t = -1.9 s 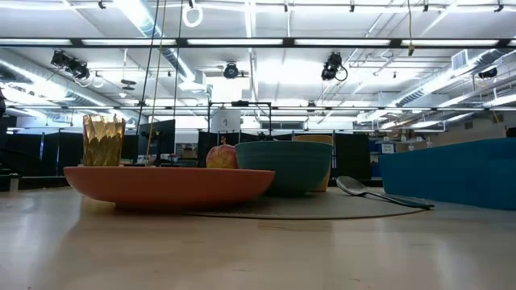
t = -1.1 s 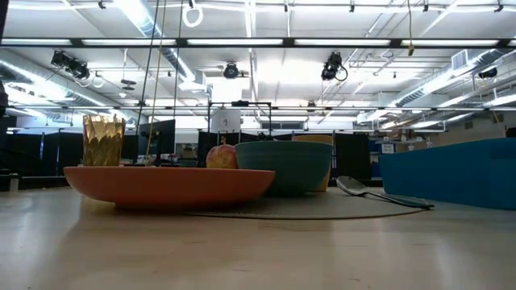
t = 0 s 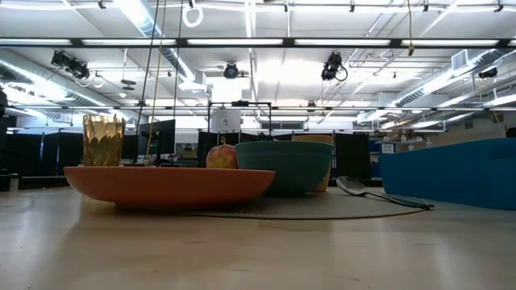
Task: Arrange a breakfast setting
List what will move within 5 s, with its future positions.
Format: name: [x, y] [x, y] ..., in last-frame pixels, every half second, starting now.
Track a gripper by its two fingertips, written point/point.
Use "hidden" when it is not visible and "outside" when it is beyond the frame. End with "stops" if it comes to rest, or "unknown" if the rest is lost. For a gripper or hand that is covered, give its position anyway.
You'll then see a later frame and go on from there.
Raisin Nut Bran cereal box: hidden hidden [343, 24] [353, 47] [370, 85] [383, 116] [385, 119] [388, 119] stops
robot's left gripper: outside outside outside outside outside outside outside outside [245, 2]/outside outside outside
robot's right gripper: outside outside outside [369, 49]/[370, 49] [373, 96]/[374, 95] [371, 98]/[381, 97] [368, 68]/[384, 72] [367, 37]/[382, 46] [363, 2]/[371, 19] outside outside

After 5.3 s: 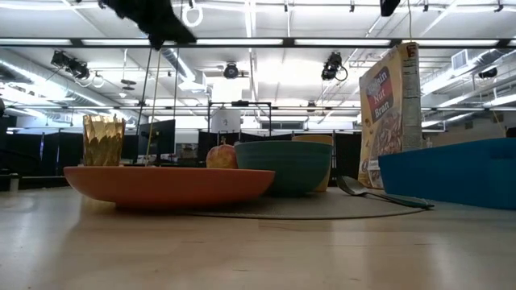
robot's left gripper: [197, 37]/[197, 36] [184, 46]/[184, 45] [152, 42]/[152, 41] [129, 48]/[128, 47] [130, 73]/[129, 72] [135, 78]/[134, 78] stops
robot's right gripper: outside outside outside [410, 33]/[406, 38] [406, 56]/[402, 61] stops

